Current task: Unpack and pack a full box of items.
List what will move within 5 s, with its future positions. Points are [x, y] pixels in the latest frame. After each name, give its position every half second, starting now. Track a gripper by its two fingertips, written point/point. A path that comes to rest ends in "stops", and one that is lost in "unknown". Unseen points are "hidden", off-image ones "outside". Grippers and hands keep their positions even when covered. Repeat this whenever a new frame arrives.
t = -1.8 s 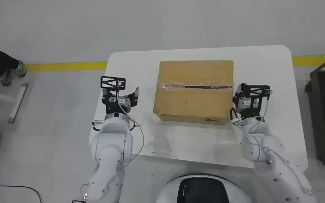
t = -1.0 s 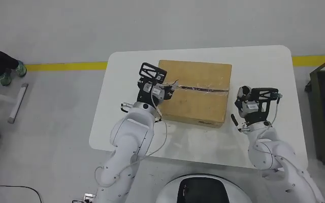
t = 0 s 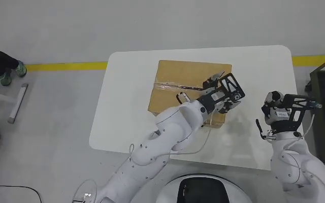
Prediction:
clear packing tape: [191, 88] [191, 88] [191, 88] [191, 88] [191, 88] [187, 88] [176, 87] [160, 85] [140, 83] [131, 83] [127, 84]
robot's left gripper: [218, 70]/[240, 105] [215, 71]/[230, 106] [208, 75]/[221, 108] [211, 74]/[221, 106] [215, 81]/[219, 95] [213, 86]/[214, 88] [183, 70]/[183, 70] [143, 68]/[143, 68] [117, 65]/[118, 65] [101, 67]/[101, 67] [79, 66]/[110, 79]
robot's right gripper: [269, 93]/[270, 93] [274, 95]/[274, 96] [272, 96]/[272, 97] [270, 98]/[271, 98] [269, 98]/[270, 98] [268, 99]/[269, 99] [261, 92]/[262, 92] [220, 93]/[220, 93] [214, 95]/[215, 95] stops

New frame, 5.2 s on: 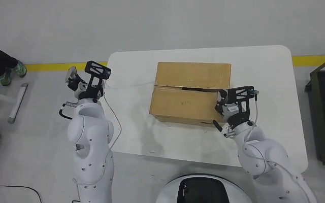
cardboard box: [191, 94] [191, 94] [192, 95] [193, 95] [193, 95] [193, 95] [193, 95] [193, 96] [194, 100] [197, 105] [199, 101]
clear packing tape: [126, 84] [125, 81] [126, 82] [127, 84] [133, 87] [137, 88] [138, 87] [138, 87] [139, 89] [142, 91] [143, 92]
robot's left gripper: [67, 70]/[104, 84] [54, 70]/[98, 76] [51, 71]/[97, 72] [44, 70]/[91, 70] [52, 61]/[100, 67] [153, 53]/[186, 79] [192, 64]/[204, 96] [189, 62]/[195, 91] [195, 77]/[196, 78] [203, 84]/[203, 85] [193, 32]/[199, 64]
robot's right gripper: [217, 93]/[217, 93] [219, 93]/[219, 93] [220, 92]/[220, 92] [221, 89]/[221, 89] [224, 85]/[224, 85] [251, 79]/[258, 79] [280, 89]/[285, 90] [283, 93]/[287, 93] [282, 93]/[284, 93] [285, 91]/[285, 91] [285, 90]/[286, 90]

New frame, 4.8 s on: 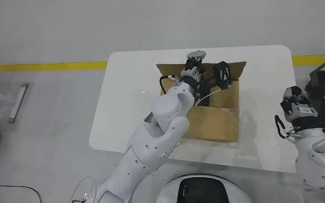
cardboard box: [199, 103] [200, 98] [200, 96] [199, 97] [199, 97] [199, 97] [198, 92] stops
robot's left gripper: [198, 49]/[203, 73] [192, 34]/[197, 66] [182, 28]/[202, 60] [163, 45]/[190, 74] [163, 45]/[190, 74] [163, 45]/[190, 74] [163, 45]/[190, 74] [166, 45]/[191, 76] [185, 56]/[200, 94] [198, 70]/[206, 110] [205, 74]/[210, 116]
robot's right gripper: [287, 88]/[288, 89] [282, 93]/[283, 93] [251, 102]/[251, 102] [249, 107]/[249, 107] [230, 110]/[238, 106] [229, 116]/[236, 111] [227, 128]/[231, 123] [234, 113]/[234, 112] [238, 111]/[239, 111] [247, 103]/[254, 96] [235, 107]/[235, 107]

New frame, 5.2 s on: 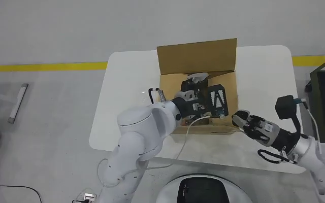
cardboard box: [199, 90] [198, 101] [198, 101] [197, 101] [196, 100] [194, 99] [190, 99] stops
clear plastic bottle: [193, 105] [192, 106] [192, 106] [191, 105] [189, 104] [187, 102] [186, 102] [186, 102] [186, 102] [186, 102] hidden
robot's left gripper: [201, 71]/[209, 113] [182, 67]/[197, 105] [180, 81]/[196, 112] [173, 83]/[188, 112] [171, 86]/[176, 93] [150, 64]/[166, 85] [112, 60]/[135, 88] [112, 72]/[133, 97] [109, 40]/[143, 69] [191, 71]/[225, 94] [200, 80]/[232, 101]
robot's right gripper: [231, 117]/[231, 117] [228, 149]/[228, 149] [230, 147]/[230, 147] [258, 98]/[259, 98] [232, 103]/[233, 103] [228, 105]/[229, 105] [228, 103]/[228, 103] [234, 97]/[234, 96] [265, 90]/[265, 90] [270, 98]/[270, 98] [262, 107]/[262, 107]

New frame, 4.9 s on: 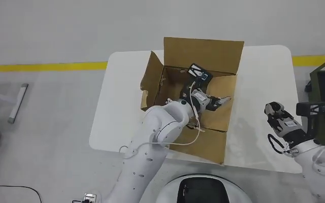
cardboard box: [190, 99] [190, 99] [190, 100] [194, 100] [200, 97] [205, 96] stops
robot's left gripper: [200, 80]/[232, 101] [193, 92]/[220, 92] [194, 105]/[219, 101] [205, 107]/[229, 101] [218, 85]/[248, 84] [252, 80]/[290, 99] [249, 89]/[284, 112] [225, 79]/[260, 102] [185, 93]/[212, 112] [185, 90]/[212, 110] [176, 92]/[201, 108]
robot's right gripper: [266, 105]/[266, 105] [252, 110]/[252, 110] [245, 115]/[245, 115] [247, 113]/[247, 113] [270, 94]/[286, 99] [322, 80]/outside [314, 90]/outside [292, 91]/[308, 104] [287, 91]/[305, 103] [282, 98]/[300, 109] [280, 101]/[298, 112]

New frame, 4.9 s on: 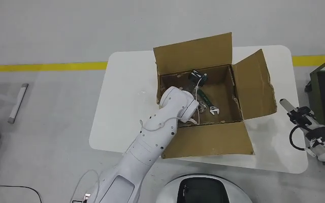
clear plastic bottle: [191, 101] hidden [189, 101] [189, 99] [189, 96] [186, 90] [184, 84] [180, 73] [163, 71] [147, 70] [132, 78]
green-handled adjustable wrench: [208, 101] [208, 101] [208, 103] [208, 103] [209, 102] [209, 101] [210, 101] [213, 101] stops
round metal flange: [201, 107] [201, 107] [200, 108] [200, 107] [200, 106] [200, 105] [201, 105] [205, 105] stops
robot's left gripper: [177, 91]/[202, 109] [179, 98]/[199, 110] [179, 99]/[197, 110] [183, 99]/[195, 106] [183, 95]/[196, 102] [176, 88]/[191, 94] [173, 85]/[188, 91] [169, 75]/[186, 81] [150, 71]/[167, 77] [136, 71]/[153, 76] [119, 80]/[137, 83]
robot's right gripper: [280, 101]/[298, 111] [277, 102]/[296, 112] [278, 102]/[297, 112] [287, 92]/[299, 105] [274, 90]/[283, 97] [271, 97]/[271, 97] [273, 97]/[273, 97] [279, 94]/[279, 94] [284, 94]/[284, 94] [282, 95]/[282, 95] [278, 95]/[279, 95]

